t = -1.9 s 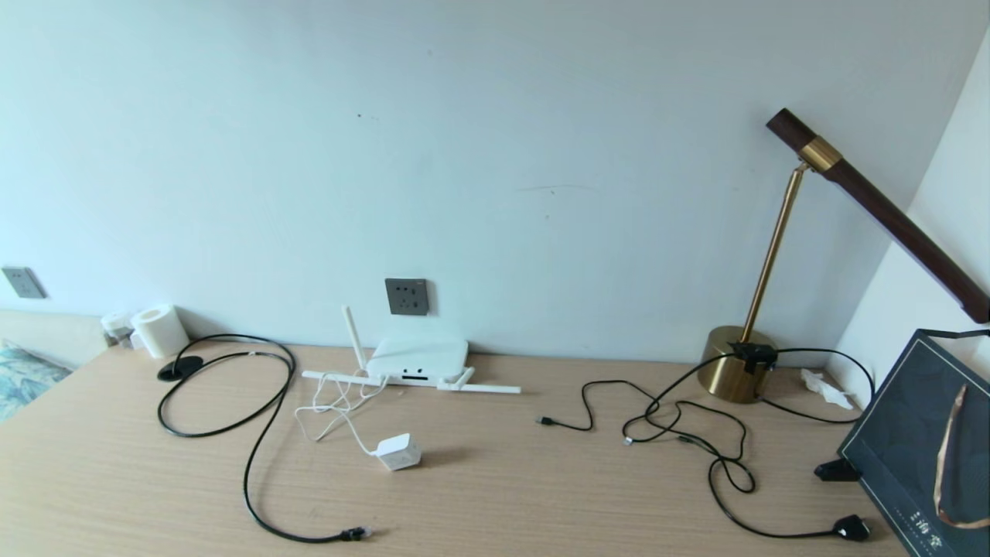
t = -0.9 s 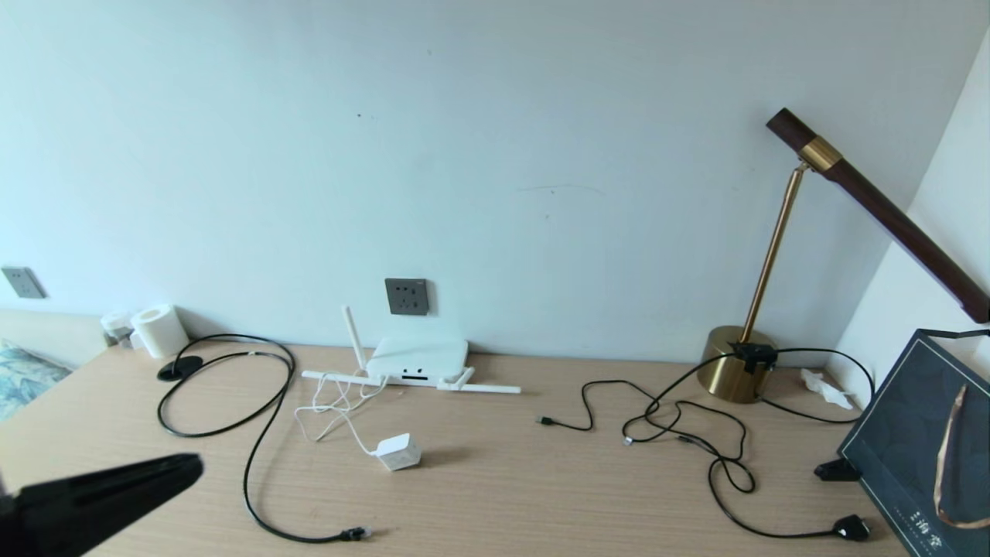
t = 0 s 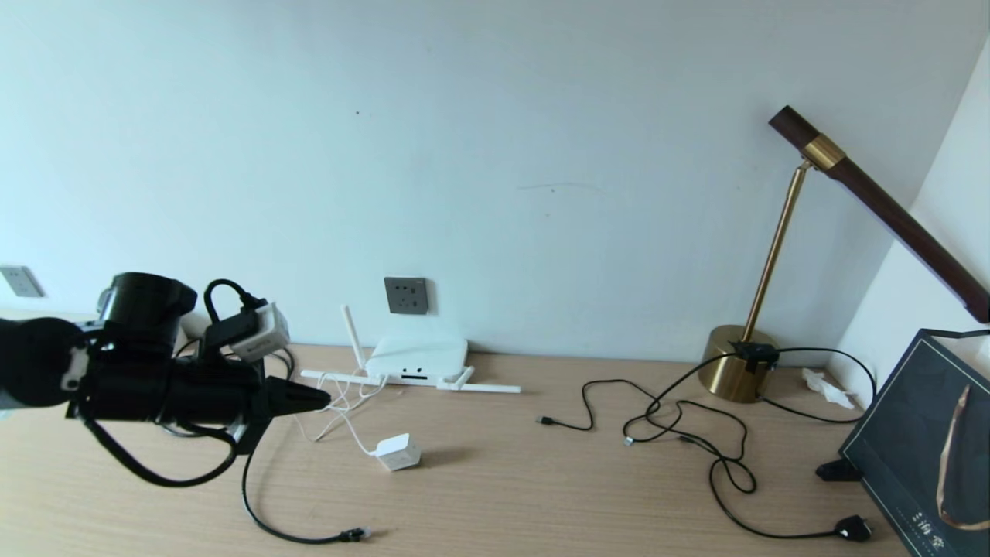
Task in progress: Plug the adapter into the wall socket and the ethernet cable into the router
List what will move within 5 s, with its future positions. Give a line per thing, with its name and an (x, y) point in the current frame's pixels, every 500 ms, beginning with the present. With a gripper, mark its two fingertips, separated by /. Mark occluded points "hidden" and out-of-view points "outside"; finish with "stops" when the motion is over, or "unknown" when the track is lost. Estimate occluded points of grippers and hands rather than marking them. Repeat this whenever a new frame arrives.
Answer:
robot's left gripper: (319, 403)/(320, 406) (339, 416)/(341, 457) (369, 404)/(364, 458) (393, 426)/(383, 483) (397, 432)/(387, 489) (398, 426)/(389, 480) (399, 424)/(390, 479) (405, 431)/(397, 487) stops

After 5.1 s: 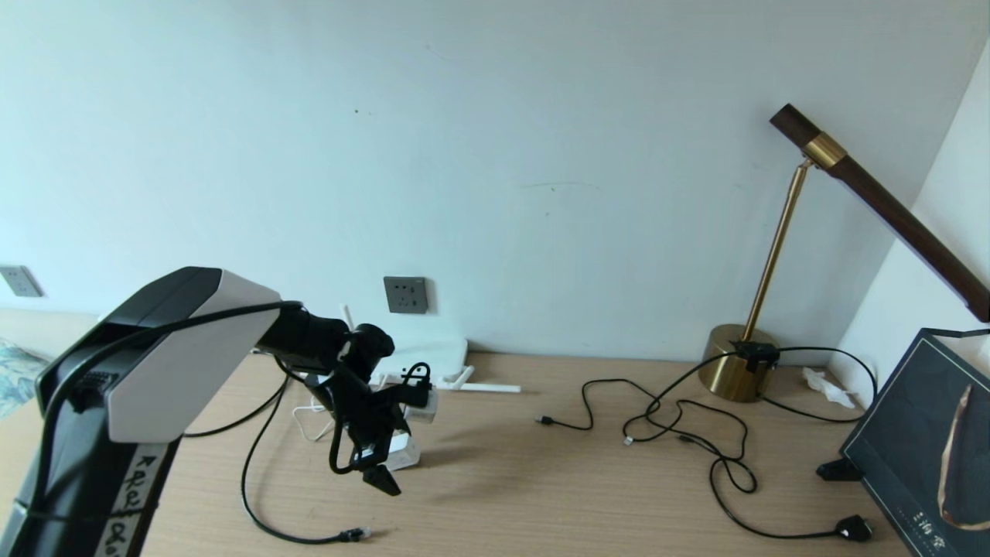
white power adapter: (398, 452) (396, 444) (396, 442) (396, 440) (396, 439) (396, 439) (396, 439) (397, 437) (397, 435) (380, 441) (306, 465)
robot's left gripper: (405, 435)/(397, 492) (405, 434)/(397, 492) (403, 434)/(394, 491) (403, 421)/(395, 478) (405, 416)/(397, 472) (405, 416)/(398, 472) (406, 416)/(398, 472) (405, 427)/(401, 455) (406, 432)/(404, 449) (393, 435)/(391, 453) (315, 461)/(312, 486)

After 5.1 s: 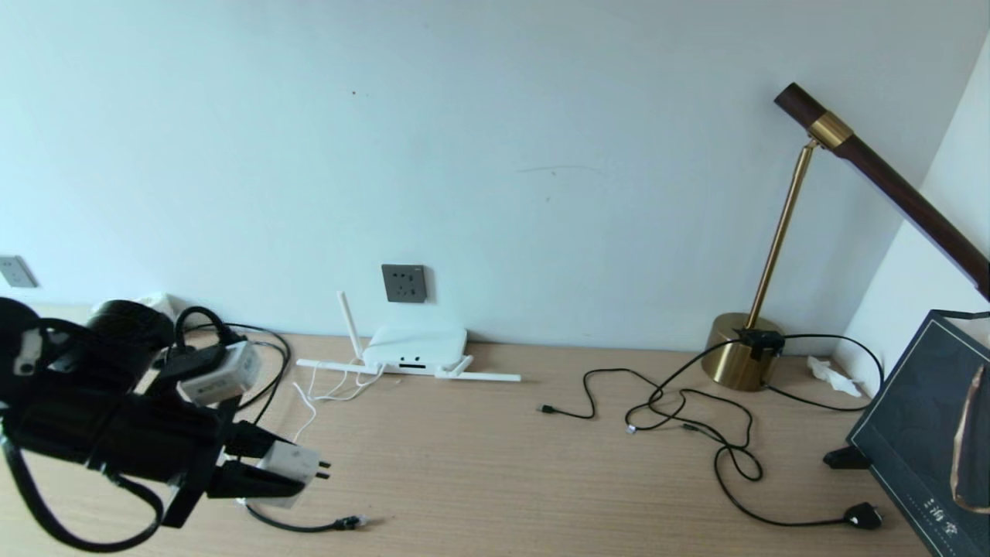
white power adapter: (285, 472) (222, 468) (181, 445) (191, 419) (214, 401) (237, 392) (247, 368) (260, 335) (299, 334) stops
robot's left gripper: (299, 462)/(297, 487) (243, 454)/(244, 478) (190, 436)/(195, 459) (199, 416)/(207, 439) (224, 389)/(231, 412) (247, 385)/(253, 407) (236, 362)/(246, 380) (249, 324)/(265, 335) (294, 326)/(310, 333) (305, 319)/(322, 326) (297, 323)/(315, 328)

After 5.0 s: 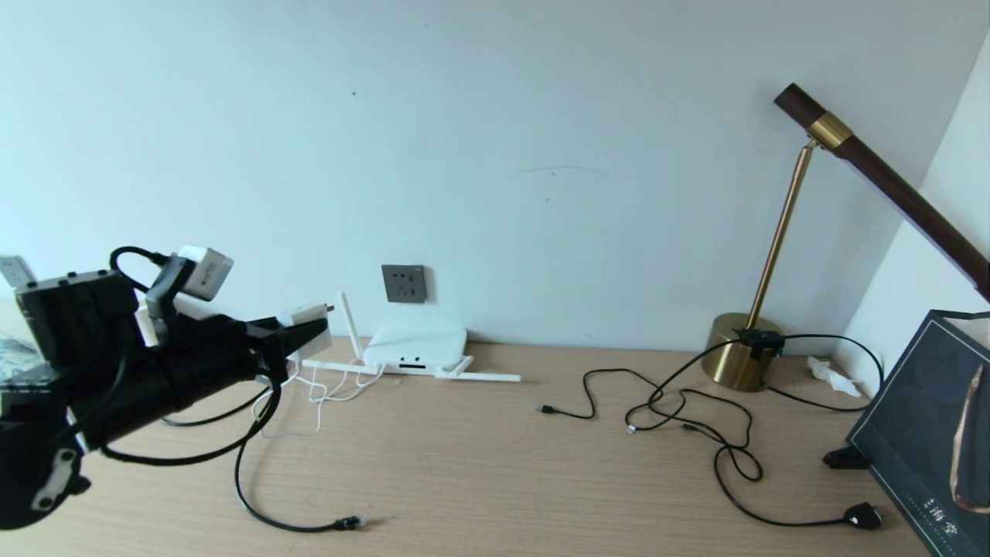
white power adapter: (303, 331) (306, 343) (309, 356) (303, 361) (292, 363) (293, 335) (321, 320) (346, 314) (351, 320) (356, 327) (366, 324)
robot's left gripper: (297, 323)/(315, 328) (296, 332)/(314, 337) (303, 343)/(321, 350) (296, 349)/(315, 356) (285, 350)/(305, 357) (284, 320)/(305, 326) (314, 306)/(335, 311) (335, 300)/(355, 302) (337, 314)/(357, 316) (346, 320)/(366, 322) (364, 313)/(382, 315)

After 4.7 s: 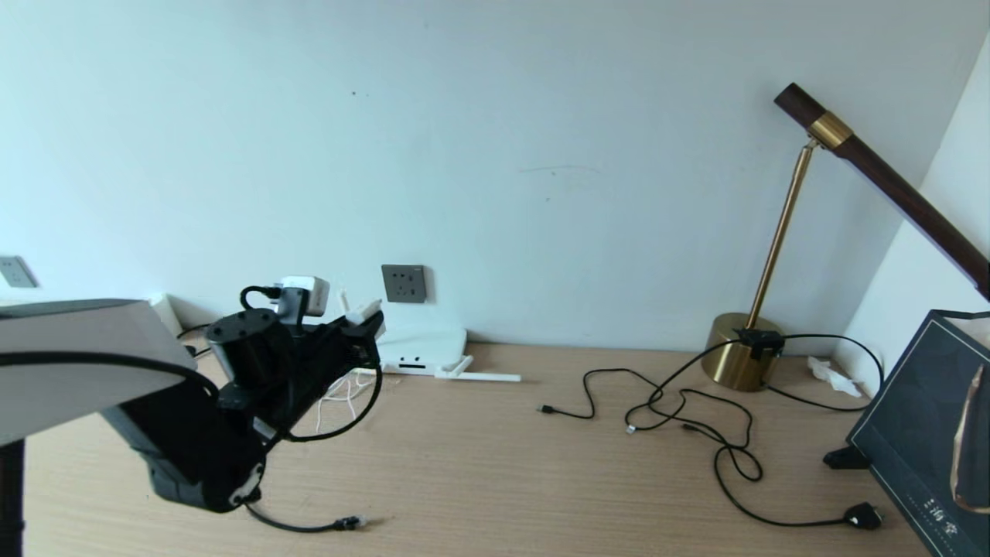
robot's left gripper: (357, 315)/(375, 317) (366, 316)/(383, 318) (366, 316)/(383, 318) (366, 320)/(383, 322) (363, 320)/(380, 322) (363, 322)/(380, 323) (364, 324)/(380, 326) (360, 315)/(377, 318) (352, 301)/(369, 303) (364, 308)/(380, 310) (378, 310)/(394, 312)

